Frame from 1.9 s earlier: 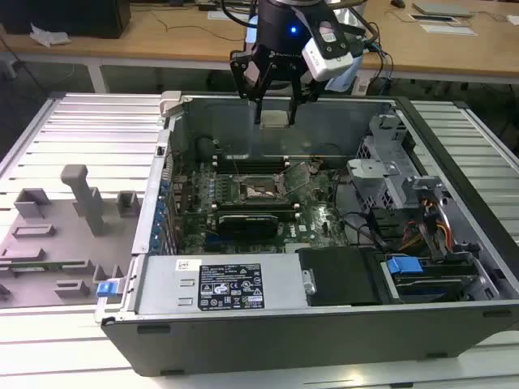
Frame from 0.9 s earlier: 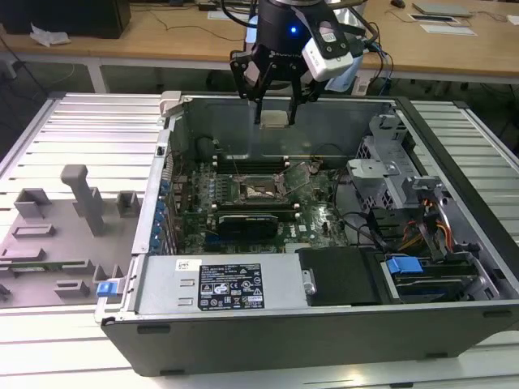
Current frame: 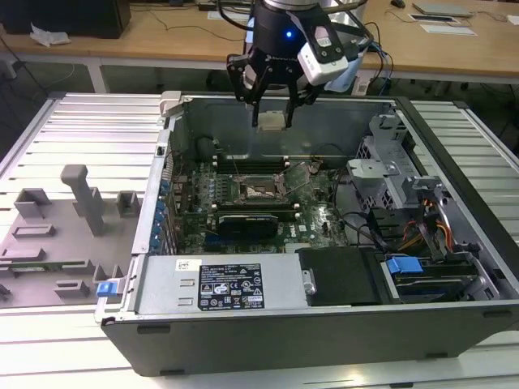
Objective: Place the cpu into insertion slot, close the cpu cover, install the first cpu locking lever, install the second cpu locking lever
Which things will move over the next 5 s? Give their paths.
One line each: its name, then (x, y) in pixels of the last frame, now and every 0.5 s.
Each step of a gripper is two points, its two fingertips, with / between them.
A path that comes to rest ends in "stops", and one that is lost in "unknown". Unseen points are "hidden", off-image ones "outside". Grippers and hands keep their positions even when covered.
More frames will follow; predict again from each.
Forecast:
square silver CPU: (271, 121) (269, 124) (266, 129) (263, 134) (261, 140) (262, 147) (264, 153) (264, 155) (264, 157) stops
gripper: (285, 124)/(257, 123) (282, 127)/(254, 126) (279, 129)/(251, 129) (276, 136)/(249, 135) (274, 142)/(247, 141) (277, 149)/(251, 148) (276, 155)/(251, 154) (277, 158)/(251, 155) (278, 160)/(252, 156) (278, 163)/(254, 156) (278, 165)/(255, 157)

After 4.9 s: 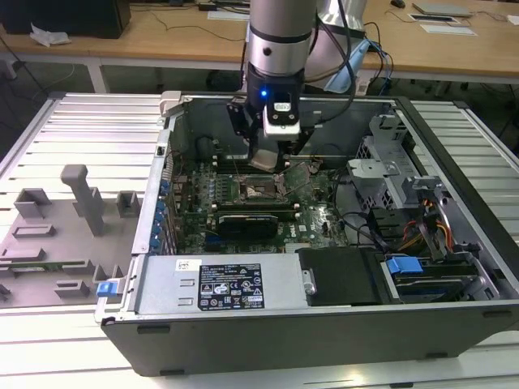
square silver CPU: (264, 160) (264, 161) (265, 162) (265, 163) (265, 165) (266, 167) (267, 169) (268, 170) stops
gripper: (278, 165)/(255, 157) (278, 168)/(257, 157) (278, 169)/(258, 158) (278, 172)/(260, 159) (277, 174)/(262, 160) (277, 176)/(263, 160) (276, 178)/(265, 161) (275, 180)/(268, 163) (273, 182)/(270, 164) stops

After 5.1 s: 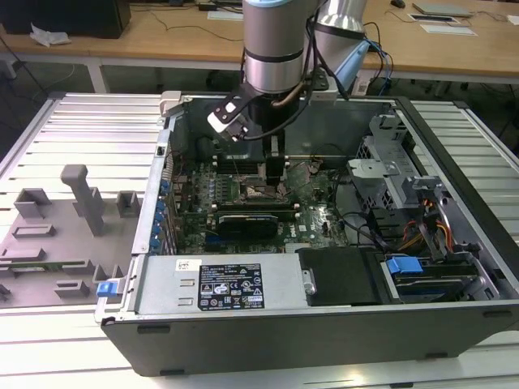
square silver CPU: (270, 173) (267, 175) (265, 176) (264, 177) (262, 178) (261, 179) (260, 179) (260, 181) (260, 184) stops
gripper: (273, 183)/(272, 165) (269, 186)/(268, 168) (268, 187)/(266, 170) (265, 188)/(263, 171) (264, 188)/(262, 171) (263, 188)/(261, 171) (263, 188)/(260, 171) (262, 192)/(260, 176) stops

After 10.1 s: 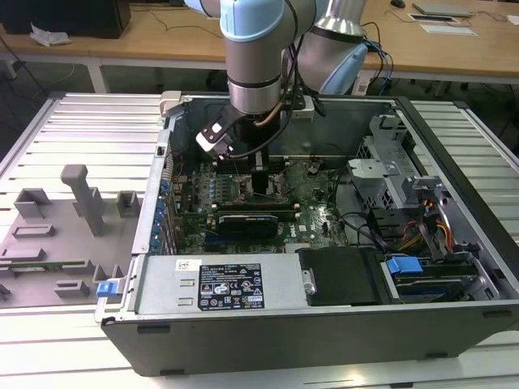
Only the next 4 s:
gripper: (260, 194)/(259, 175) (260, 193)/(259, 174) (260, 188)/(259, 182) (260, 185)/(260, 185) (257, 185)/(257, 185) (257, 176)/(257, 176) (258, 170)/(258, 170) (262, 170)/(262, 170) (266, 164)/(266, 163)

